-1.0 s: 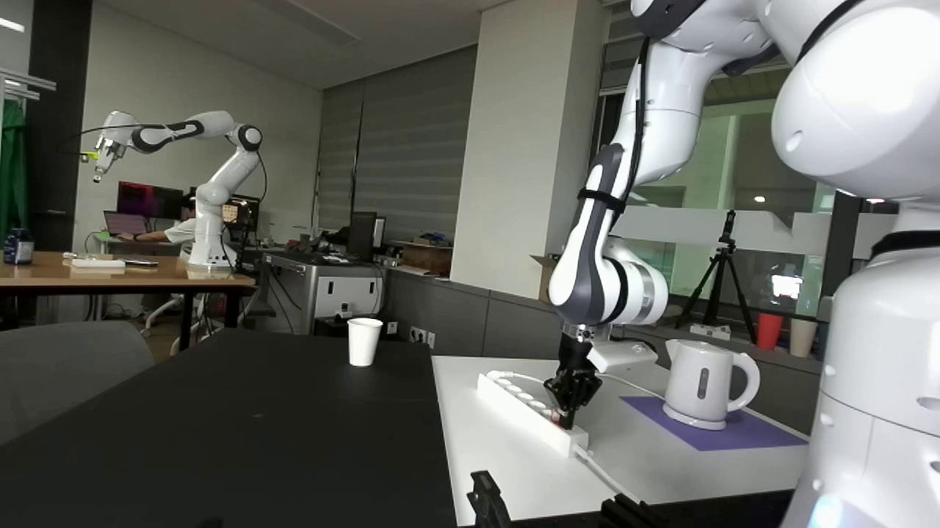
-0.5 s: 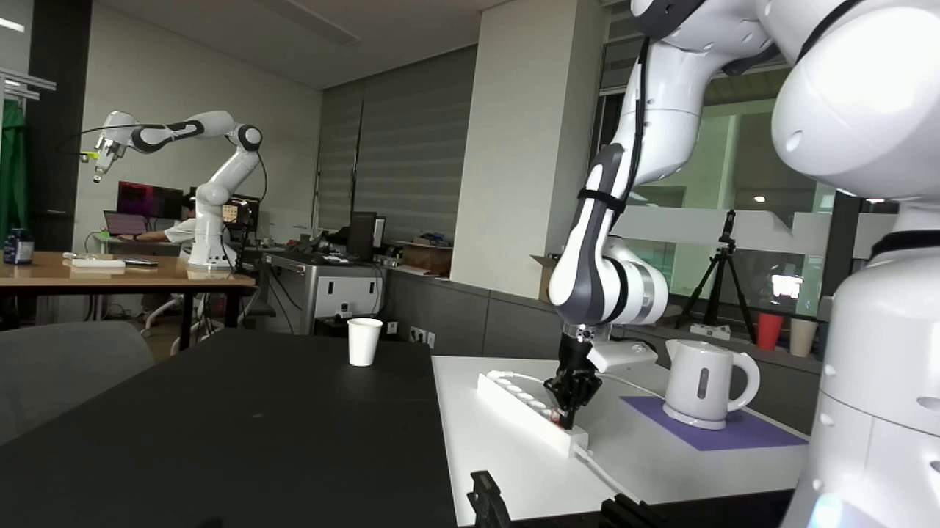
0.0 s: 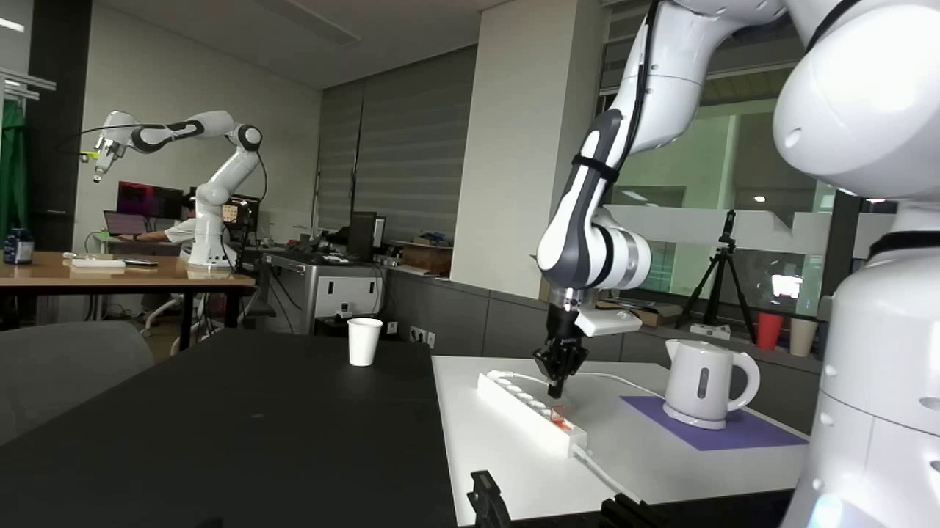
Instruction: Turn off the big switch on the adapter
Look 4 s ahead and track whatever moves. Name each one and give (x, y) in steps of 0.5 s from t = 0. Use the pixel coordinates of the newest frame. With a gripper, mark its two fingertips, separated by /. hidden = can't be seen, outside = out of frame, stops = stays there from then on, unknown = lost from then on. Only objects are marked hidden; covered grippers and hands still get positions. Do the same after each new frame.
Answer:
gripper: (554, 396)/(554, 396) (555, 383)/(555, 383) (566, 405)/(565, 405) (567, 421)/(566, 421) (565, 426)/(564, 426) (564, 426)/(563, 426) (557, 426)/(557, 426) (546, 415)/(546, 415) (565, 377)/(560, 382)

